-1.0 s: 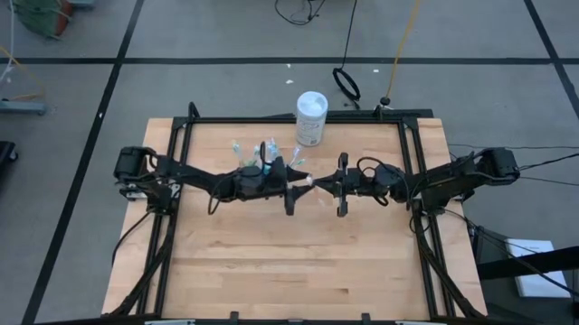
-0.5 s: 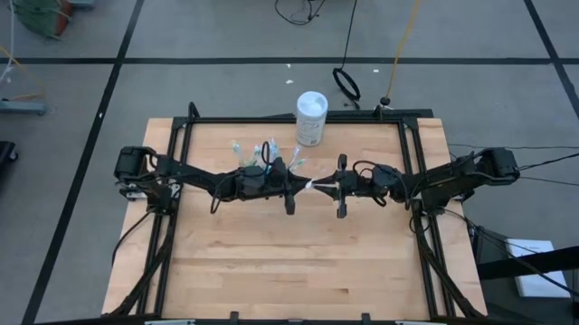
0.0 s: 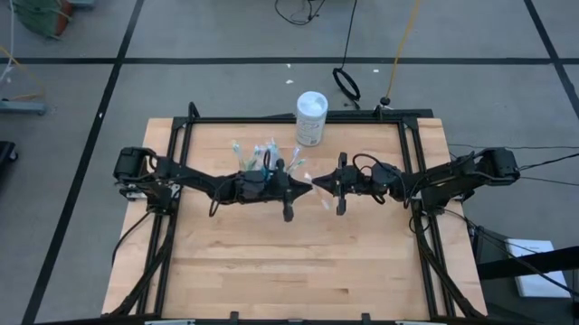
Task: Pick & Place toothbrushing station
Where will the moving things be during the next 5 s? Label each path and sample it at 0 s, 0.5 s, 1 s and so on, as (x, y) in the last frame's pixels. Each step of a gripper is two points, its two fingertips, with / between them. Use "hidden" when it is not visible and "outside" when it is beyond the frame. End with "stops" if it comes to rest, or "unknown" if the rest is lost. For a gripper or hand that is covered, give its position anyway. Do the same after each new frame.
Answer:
pink and white toothbrush: (317, 190) (318, 187) (319, 184) (313, 181) (277, 177) (251, 169) (240, 164) (239, 161) stops
robot's left gripper: (312, 185)/(312, 187) (311, 179)/(314, 191) (314, 181)/(315, 183) (313, 183)/(313, 183) (290, 173)/(290, 174) (255, 164)/(256, 164) (243, 156)/(244, 157) (239, 165)/(242, 168) (241, 172)/(244, 175) stops

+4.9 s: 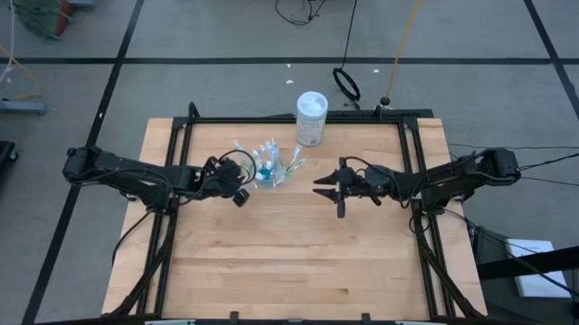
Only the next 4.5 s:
robot's left gripper: (241, 173)/(245, 176) (244, 173)/(247, 177) (244, 177)/(249, 185) (227, 171)/(232, 179) (224, 166)/(226, 173) (222, 170)/(224, 178) (220, 174)/(221, 182) (225, 178)/(226, 186) stops
robot's right gripper: (313, 189)/(313, 182) (313, 192)/(314, 186) (314, 192)/(314, 186) (334, 186)/(335, 180) (356, 195)/(355, 187) (372, 197)/(370, 189) (372, 203)/(369, 196) (367, 205)/(364, 198) stops

